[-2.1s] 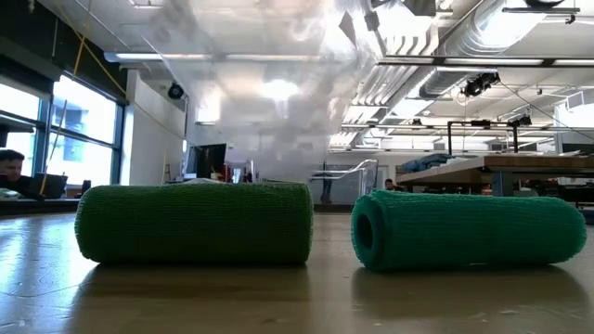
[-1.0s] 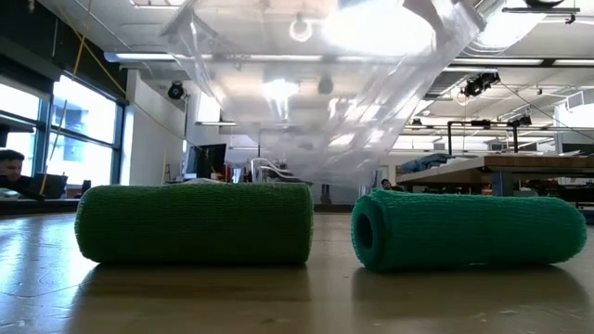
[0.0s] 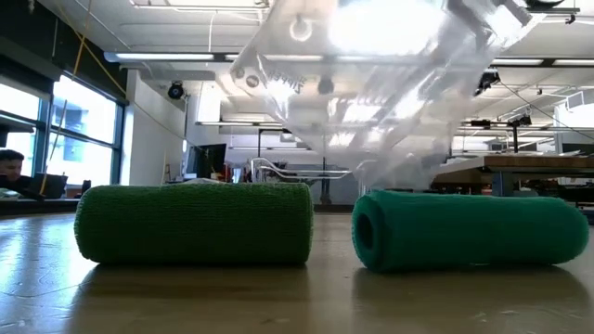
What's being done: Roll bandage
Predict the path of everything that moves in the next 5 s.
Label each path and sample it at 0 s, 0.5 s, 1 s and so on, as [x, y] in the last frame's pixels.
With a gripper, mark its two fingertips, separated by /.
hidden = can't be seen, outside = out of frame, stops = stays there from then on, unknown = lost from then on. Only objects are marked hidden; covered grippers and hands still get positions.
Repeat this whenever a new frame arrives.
clear plastic zipper bag: [379, 67] [379, 37] [382, 72] [397, 110] [385, 102] [370, 102] [356, 102] stops
robot's left gripper: outside outside outside [344, 29]/[364, 25] [375, 3]/outside [403, 18]/[420, 1] [413, 10]/[414, 9] [408, 20]/[409, 19] stops
robot's right gripper: [466, 13]/[466, 13] [438, 7]/[438, 7] [440, 55]/[440, 55] [468, 98]/[468, 98] [474, 89]/[474, 89] [451, 78]/[451, 78] [436, 65]/[435, 64] [429, 14]/[418, 17] outside/[360, 8] outside outside/[362, 9]

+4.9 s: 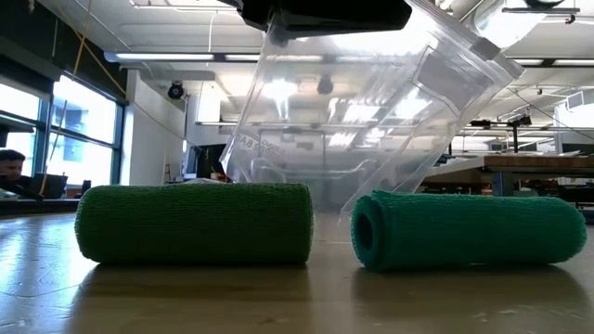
clear plastic zipper bag: [360, 101] [360, 102] [358, 102] [359, 100] [360, 101] [360, 101] [361, 101] [360, 100] [356, 98] [359, 95] [365, 84]
robot's left gripper: [408, 20]/[408, 20] [408, 19]/[409, 19] [408, 16]/[408, 16] [409, 13]/[409, 13] [408, 14]/[409, 13] [408, 14]/[409, 14] [410, 12]/[410, 12] outside outside outside outside
robot's right gripper: outside/[362, 8] outside [365, 12]/[355, 21] outside/[361, 1] outside/[352, 3] outside/[352, 8] outside/[352, 13] [357, 25]/[348, 36] [372, 32]/[362, 46] [381, 41]/[368, 51] [366, 25]/[346, 39]

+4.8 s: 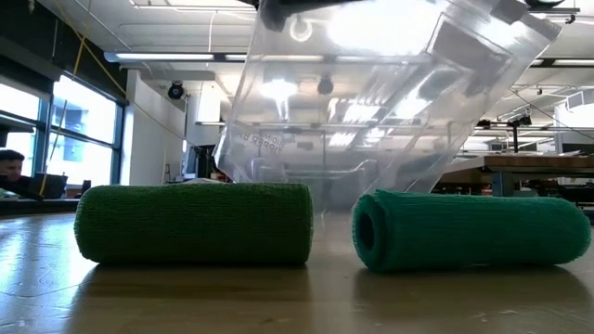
clear plastic zipper bag: [369, 85] [355, 83] [354, 52] [352, 37] [340, 55] [332, 59] [327, 57] [321, 54] [322, 56] [324, 59] [325, 62]
robot's left gripper: outside outside outside outside outside [389, 9]/outside [380, 10]/[396, 2] [380, 23]/outside [352, 24]/[387, 17] [350, 57]/[382, 58] [351, 50]/[366, 51]
robot's right gripper: [370, 20]/[350, 34] [398, 70]/[378, 78] [405, 67]/[403, 69] [408, 63]/[408, 63] [366, 80]/[366, 80] [341, 49]/[341, 49] [341, 43]/[341, 44] [342, 58]/[342, 58] [347, 69]/[347, 69] [345, 62]/[345, 62] [347, 72]/[347, 72]

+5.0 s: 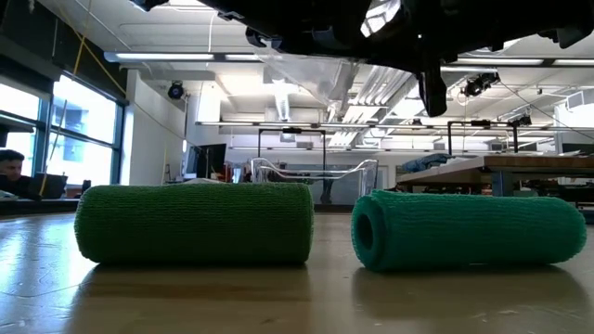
clear plastic zipper bag: [325, 62] [334, 60] [345, 85] [341, 83] [339, 80] [345, 73] [361, 77] [364, 83] [340, 78] [351, 93] [306, 113]
robot's left gripper: [351, 51]/[368, 51] [348, 46]/[356, 47] [373, 42]/[375, 42] [373, 57]/[396, 51] [364, 63]/[371, 62] [360, 60]/[360, 60] [355, 53]/[355, 53] [362, 54]/[362, 54] [360, 45]/[360, 45] [345, 41]/[345, 41] [311, 87]/[311, 87]
robot's right gripper: [347, 71]/[347, 71] [361, 93]/[361, 93] [363, 90]/[363, 90] [359, 80]/[359, 80] [358, 80]/[358, 80] [364, 103]/[367, 110] [413, 56]/[399, 74] [394, 25]/[371, 14] [404, 137]/[382, 121] [389, 86]/[370, 78] [438, 62]/[416, 68]

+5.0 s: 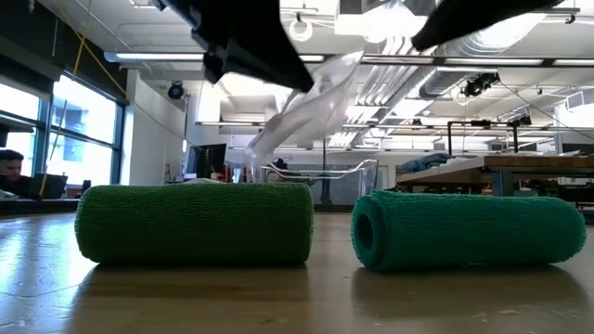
clear plastic zipper bag: [306, 113] [301, 121] [303, 120] [303, 120] [288, 108] [273, 96] [258, 83] [273, 92] [288, 100] [306, 106] [292, 82]
teal bandage roll: [469, 231] [469, 231] [459, 230] [440, 178] [411, 144] [383, 109] [355, 75] [360, 71] [365, 66] [373, 59] [342, 56]
robot's left gripper: [311, 87]/[311, 87] [305, 96]/[305, 96] [305, 95]/[305, 95] [306, 95]/[306, 95] [319, 80]/[319, 80] [333, 61]/[333, 61] [339, 56]/[339, 56] [359, 29]/[359, 29] [353, 36]/[353, 36] [345, 57]/[345, 57] [356, 35]/[356, 35]
robot's right gripper: [438, 62]/[416, 68] outside/[543, 199] [569, 275]/[466, 255] [485, 208]/[480, 209] [397, 55]/[397, 56] [412, 92]/[412, 92] [377, 88]/[377, 89] [351, 71]/[350, 72] [340, 81]/[336, 87] outside/[378, 14] [411, 2]/[394, 19]

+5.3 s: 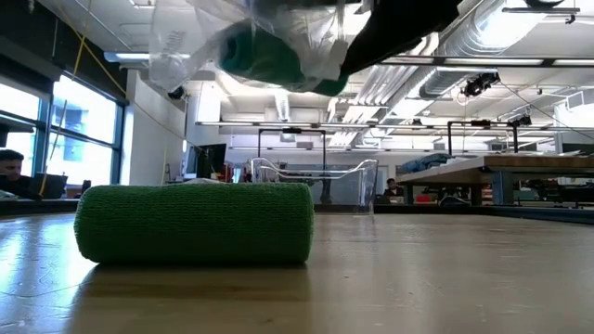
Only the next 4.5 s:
clear plastic zipper bag: [251, 45] [299, 61] [302, 54] [317, 73] [332, 96] [299, 64] [298, 59] [317, 93] [338, 110] [356, 105]
teal bandage roll: [283, 60] [343, 58] [340, 49] [355, 63] [368, 89] [326, 78] [316, 76] [340, 109] [367, 118] [387, 102]
robot's left gripper: outside outside outside [361, 11]/[361, 11] [363, 13]/[363, 13] outside outside [375, 5]/outside outside outside
robot's right gripper: [342, 84]/[341, 85] [353, 36]/[351, 39] [338, 52]/[339, 53] [359, 55]/[360, 57] [424, 18]/[396, 36] [353, 98]/[342, 84] [330, 97]/[329, 87] [344, 116]/[343, 116] [391, 52]/[391, 52] [386, 37]/[386, 37]

